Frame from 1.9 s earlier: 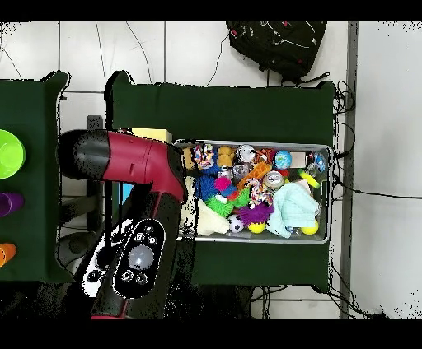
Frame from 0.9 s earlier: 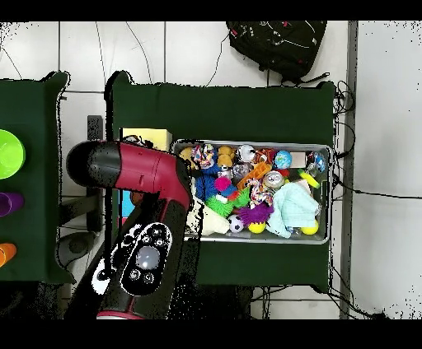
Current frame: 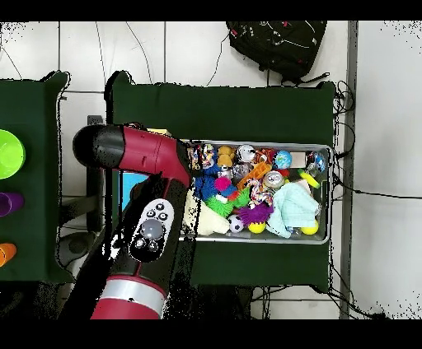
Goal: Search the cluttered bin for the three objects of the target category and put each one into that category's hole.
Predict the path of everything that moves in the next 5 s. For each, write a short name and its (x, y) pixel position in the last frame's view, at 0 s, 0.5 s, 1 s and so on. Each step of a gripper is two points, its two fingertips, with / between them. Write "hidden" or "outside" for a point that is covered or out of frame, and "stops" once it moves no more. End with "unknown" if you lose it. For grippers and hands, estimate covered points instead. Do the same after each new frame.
gripper: (148, 145)/(148, 145) (146, 138)/(146, 138) (143, 142)/(143, 142) (137, 144)/(137, 144) (148, 139)/(148, 139) (143, 145)/(143, 145) (142, 143)/(142, 143) (142, 144)/(142, 144) (136, 150)/(136, 150) (148, 137)/(148, 137) (142, 142)/(142, 142)

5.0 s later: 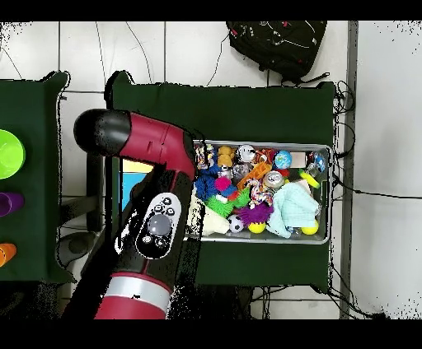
gripper: (142, 146)/(142, 146) (144, 150)/(144, 150) (141, 128)/(141, 128) (133, 137)/(133, 137) (141, 143)/(141, 143) (146, 145)/(146, 145) (146, 149)/(146, 149) (137, 146)/(137, 146) (140, 144)/(140, 144) (142, 151)/(142, 151) (156, 163)/(156, 163)

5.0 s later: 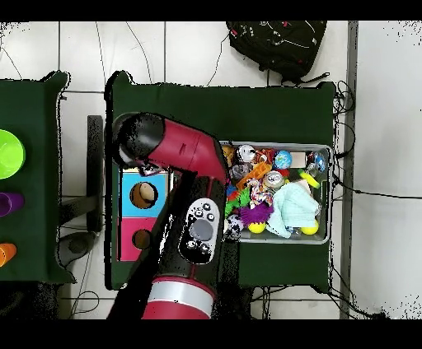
gripper: (152, 164)/(152, 164) (174, 143)/(174, 143) (170, 145)/(170, 145) (184, 132)/(184, 132) (204, 101)/(204, 101) (188, 82)/(188, 82) (150, 81)/(150, 81) (120, 96)/(120, 96) (116, 111)/(116, 111) (131, 127)/(131, 127) (129, 137)/(129, 137)

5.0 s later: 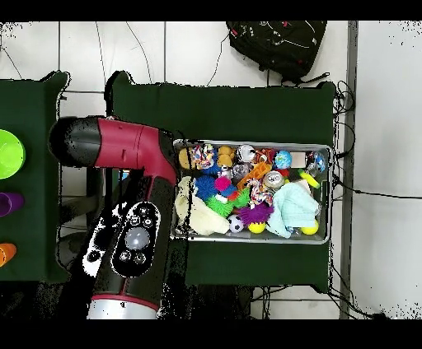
gripper: (128, 137)/(128, 137) (124, 144)/(124, 144) (113, 153)/(113, 153) (111, 155)/(111, 155) (129, 166)/(129, 166) (147, 175)/(147, 175) (157, 162)/(157, 162) (144, 144)/(144, 144) (132, 142)/(132, 142) (128, 154)/(128, 154) (138, 149)/(138, 149)

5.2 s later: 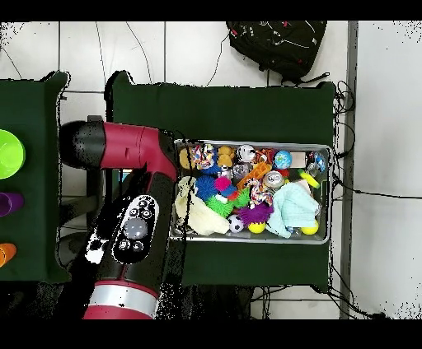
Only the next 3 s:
gripper: (139, 150)/(139, 150) (143, 159)/(143, 159) (151, 152)/(151, 152) (153, 150)/(153, 150) (150, 160)/(150, 160) (155, 131)/(155, 131) (173, 126)/(173, 126)

